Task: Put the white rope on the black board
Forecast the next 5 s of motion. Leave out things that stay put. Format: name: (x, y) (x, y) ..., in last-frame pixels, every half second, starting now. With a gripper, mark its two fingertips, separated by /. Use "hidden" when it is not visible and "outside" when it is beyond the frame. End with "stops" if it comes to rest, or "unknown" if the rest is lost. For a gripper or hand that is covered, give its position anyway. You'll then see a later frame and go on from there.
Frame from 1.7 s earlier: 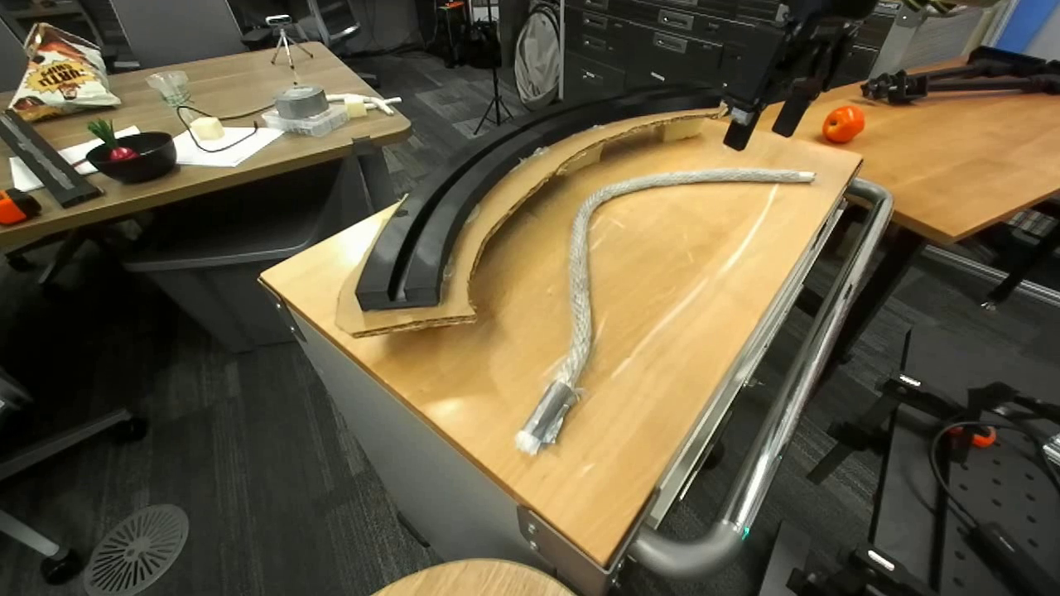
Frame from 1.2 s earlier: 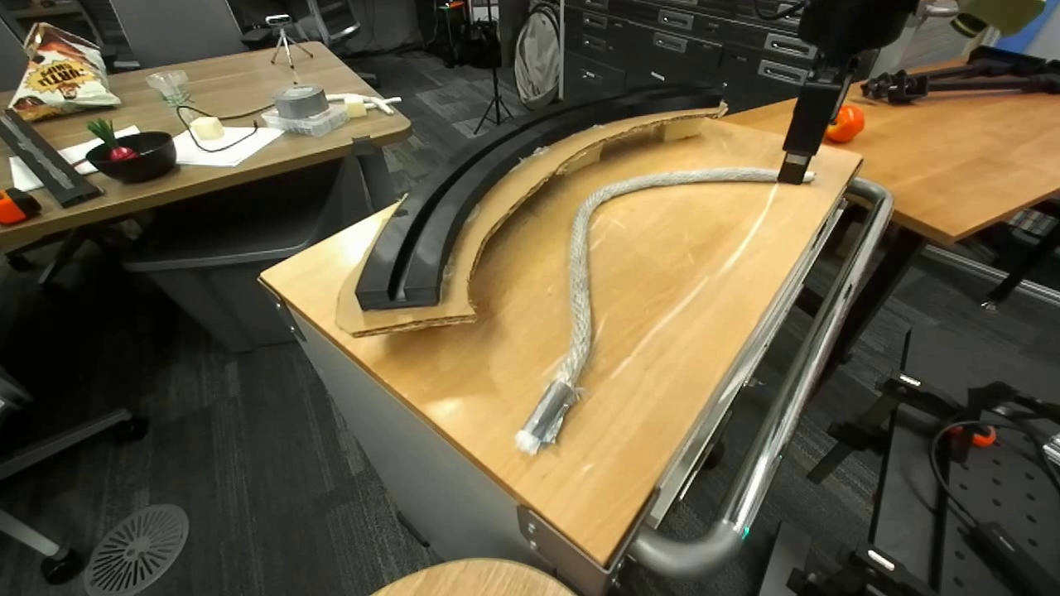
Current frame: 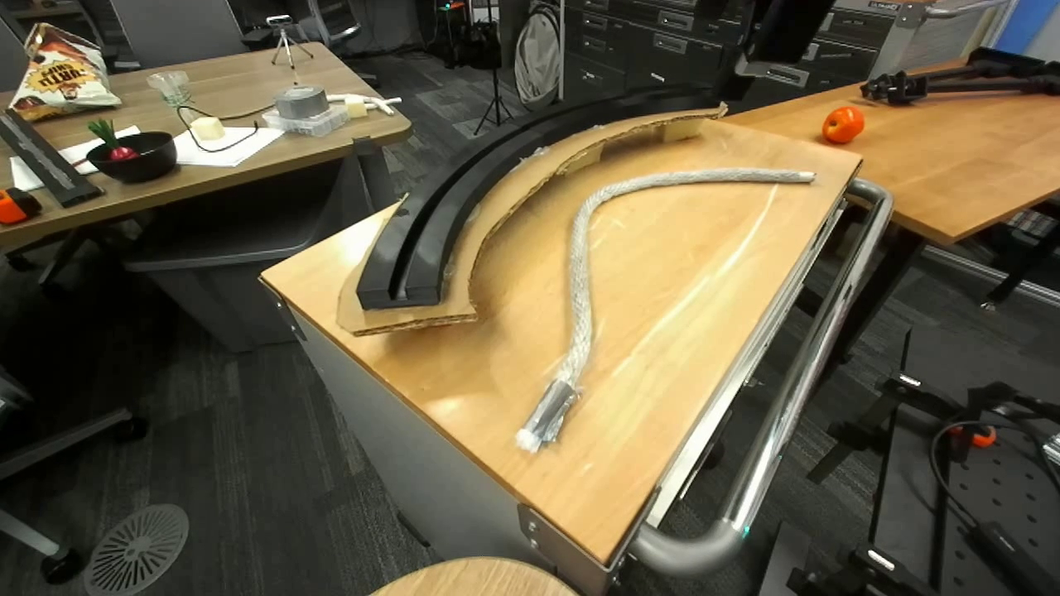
white rope: (585, 240) (585, 240) (585, 240) (585, 240) (585, 240) (585, 240) (585, 240) (585, 240) (593, 243) (596, 232) (592, 205)
gripper: (704, 20)/(723, 96) (693, 32)/(728, 113) (574, 38)/(649, 131) (572, 80)/(659, 151) (560, 182)/(675, 232) (557, 257)/(668, 295) (576, 307)/(686, 340) (556, 321)/(643, 356) (566, 351)/(611, 372) (574, 345)/(584, 350) (542, 237)/(552, 243)

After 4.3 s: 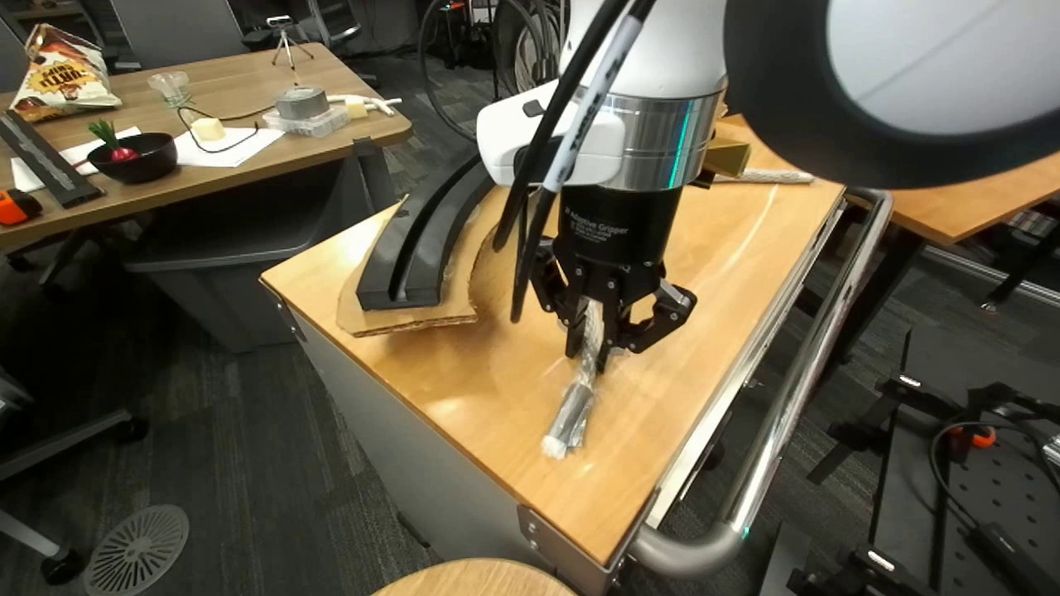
white rope: (598, 245) (594, 218) (590, 190) (552, 192) (553, 196) (557, 201) (558, 205) (550, 202) stops
gripper: (573, 353)/(604, 368) (557, 302)/(567, 307) (518, 179)/(529, 186) (453, 159)/(464, 165) (423, 174)/(433, 178) (453, 190)/(463, 192) (434, 210)/(444, 211) (421, 208)/(430, 208) (424, 219)/(434, 219) (394, 213)/(426, 213) (366, 101)/(444, 118)

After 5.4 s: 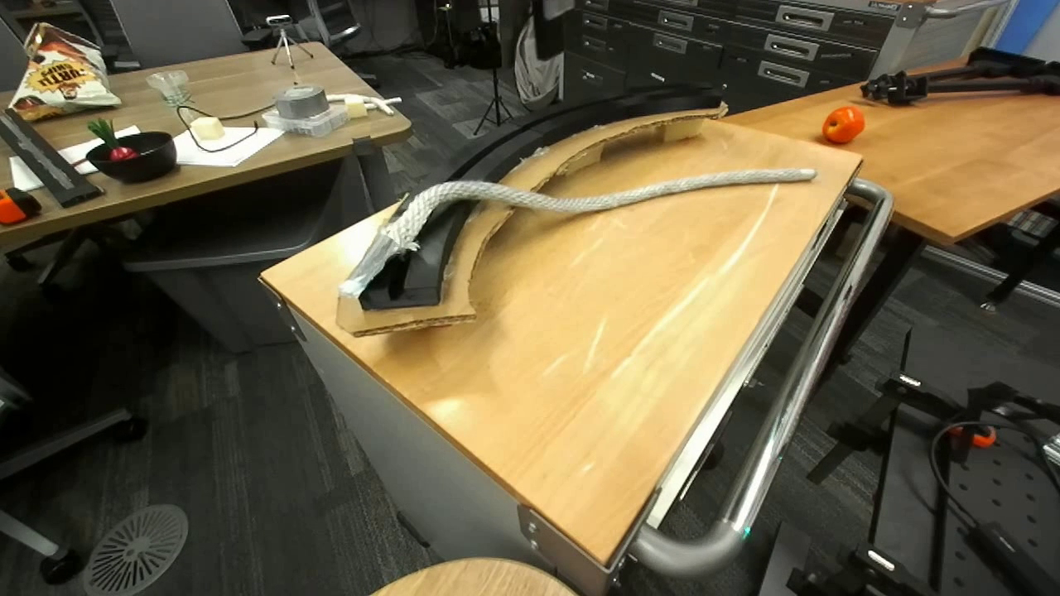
gripper: (472, 29)/(549, 56) (497, 32)/(567, 72) (531, 124)/(563, 196) (554, 167)/(594, 242) (599, 166)/(669, 215) (602, 163)/(666, 213) (627, 173)/(689, 218) (647, 175)/(715, 218) (626, 154)/(688, 199) (618, 99)/(656, 141) (647, 124)/(678, 154)

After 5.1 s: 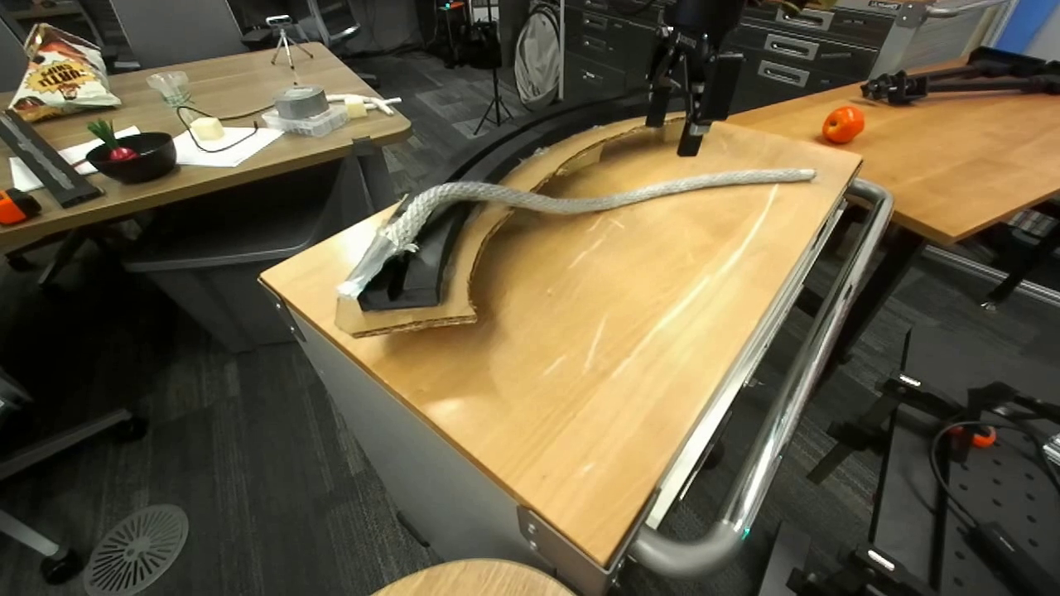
white rope: (545, 202) (545, 202) (545, 202) (545, 202) (545, 202) (542, 205) (533, 205) (540, 204) (550, 202) (534, 176) (507, 156)
gripper: (654, 130)/(686, 158) (669, 151)/(700, 176) (652, 170)/(685, 197) (640, 177)/(664, 203) (645, 189)/(655, 202) (647, 190)/(650, 194) (631, 167)/(633, 172) (611, 143)/(614, 148) (597, 122)/(599, 126) (581, 85)/(583, 89) (563, 44)/(563, 47)

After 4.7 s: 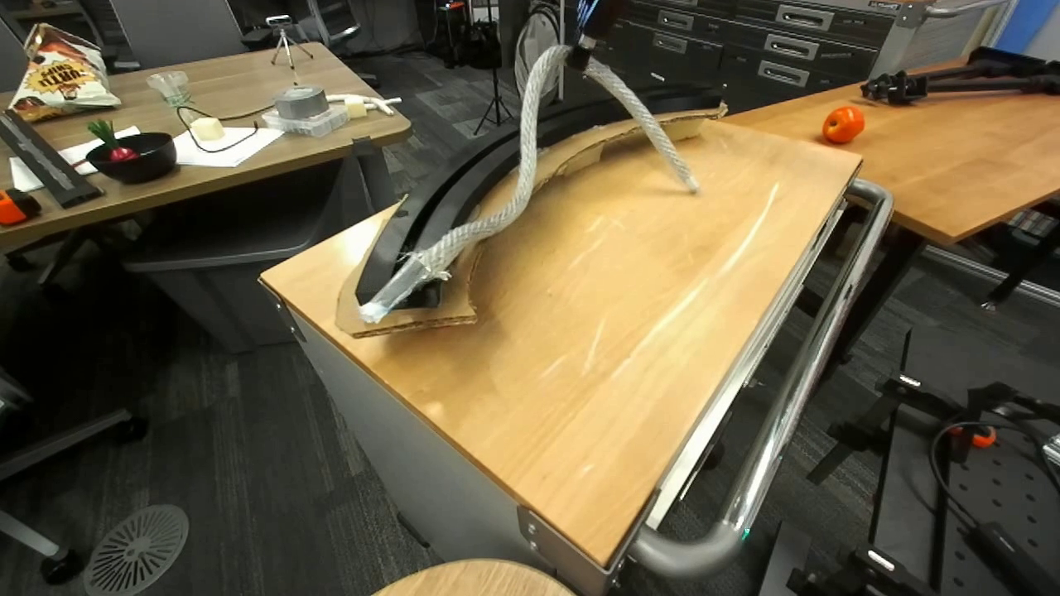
white rope: (527, 166) (498, 152) (492, 152) (499, 156) (503, 157) (502, 168) stops
gripper: (574, 68)/(575, 71) (556, 41)/(556, 43) (543, 39)/(542, 41) (551, 47)/(551, 50) (564, 64)/(564, 68) (572, 102)/(574, 107) (575, 110)/(578, 115) (571, 74)/(583, 104) (667, 9)/(685, 52) (705, 35)/(724, 76) (702, 81)/(718, 125)

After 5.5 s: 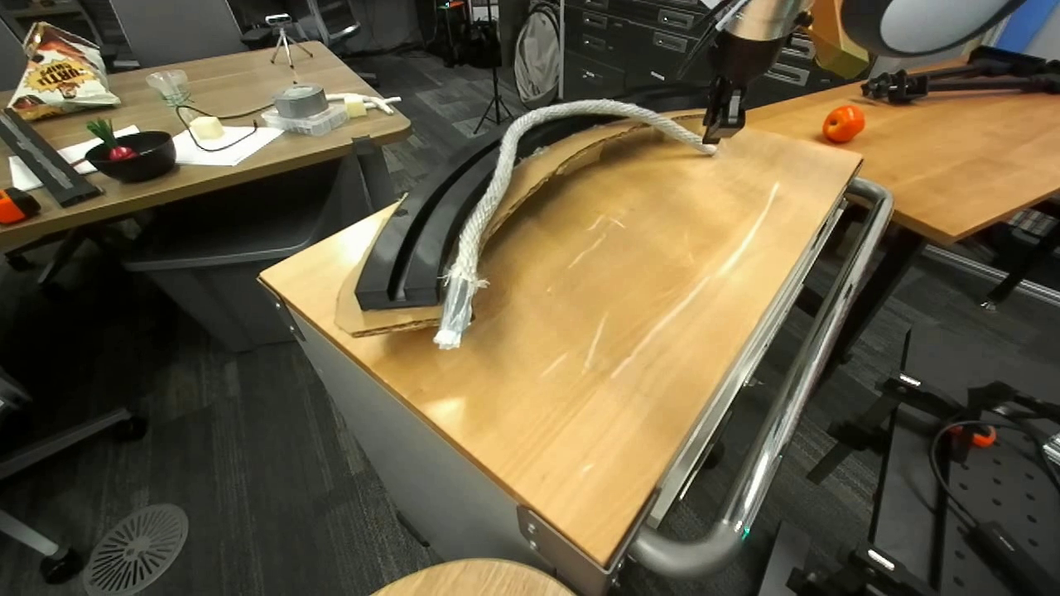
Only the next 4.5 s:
gripper: (707, 127)/(707, 145) (711, 113)/(706, 142) (710, 93)/(698, 149) (693, 112)/(684, 161) (685, 134)/(681, 162) (682, 147)/(681, 153) (679, 111)/(679, 118) (668, 51)/(670, 57) (690, 29)/(693, 33) (677, 24)/(681, 28)

